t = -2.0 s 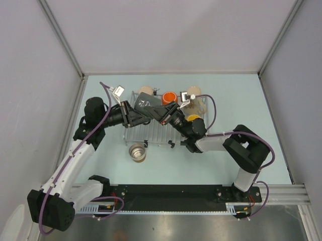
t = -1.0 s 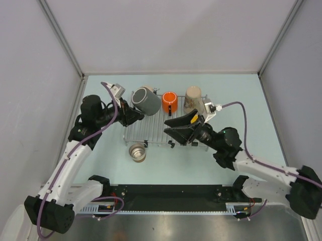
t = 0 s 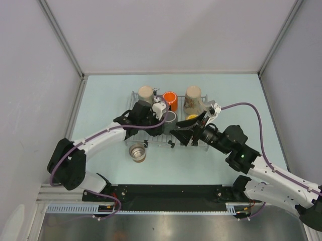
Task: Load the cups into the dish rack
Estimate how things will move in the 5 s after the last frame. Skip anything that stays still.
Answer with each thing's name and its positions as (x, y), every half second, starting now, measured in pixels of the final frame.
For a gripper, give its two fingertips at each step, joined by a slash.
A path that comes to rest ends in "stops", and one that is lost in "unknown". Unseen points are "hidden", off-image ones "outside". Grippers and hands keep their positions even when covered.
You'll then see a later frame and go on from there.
cream metal cup with brown band: (137, 153) (137, 153) (137, 153) (137, 153) (137, 153) hidden (137, 153) hidden (150, 126) (146, 126) (144, 126)
robot's left gripper: (162, 130)/(163, 131) (167, 128)/(168, 129) (165, 127)/(170, 131) (154, 116)/(164, 126) (114, 113)/(128, 118) (112, 117)/(125, 122) (107, 117)/(120, 121) (108, 117)/(120, 121) (125, 113)/(129, 119) (140, 127)/(139, 138) (142, 130)/(141, 141)
robot's right gripper: (170, 130)/(176, 123) (170, 131)/(176, 124) (171, 128)/(177, 122) (167, 129)/(175, 123) (142, 155)/(149, 146) (131, 162)/(137, 153) (130, 159)/(134, 151) (135, 157)/(135, 156) (151, 125)/(151, 125) (149, 124)/(149, 124) (147, 124)/(147, 124)

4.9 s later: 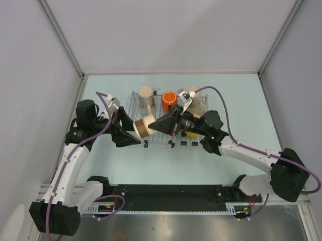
cream metal cup with brown band: (145, 126) (141, 127) (143, 127) (142, 126) (140, 124) (139, 118) (139, 119) (143, 124) (144, 126) stops
robot's left gripper: (142, 130)/(141, 141) (142, 130)/(141, 140) (141, 129)/(142, 138) (139, 125)/(142, 133) (137, 124)/(142, 131) (134, 114)/(140, 122) (132, 117)/(140, 123) (136, 121)/(145, 127) (140, 120)/(149, 126) (140, 121)/(148, 127) (135, 119)/(147, 129)
robot's right gripper: (149, 124)/(149, 124) (145, 126)/(145, 126) (146, 129)/(146, 128) (145, 126)/(145, 126) (141, 135)/(142, 134) (148, 147)/(149, 143) (164, 138)/(168, 125) (163, 140)/(173, 130) (165, 138)/(175, 129) (167, 136)/(178, 129) (170, 131)/(183, 124)

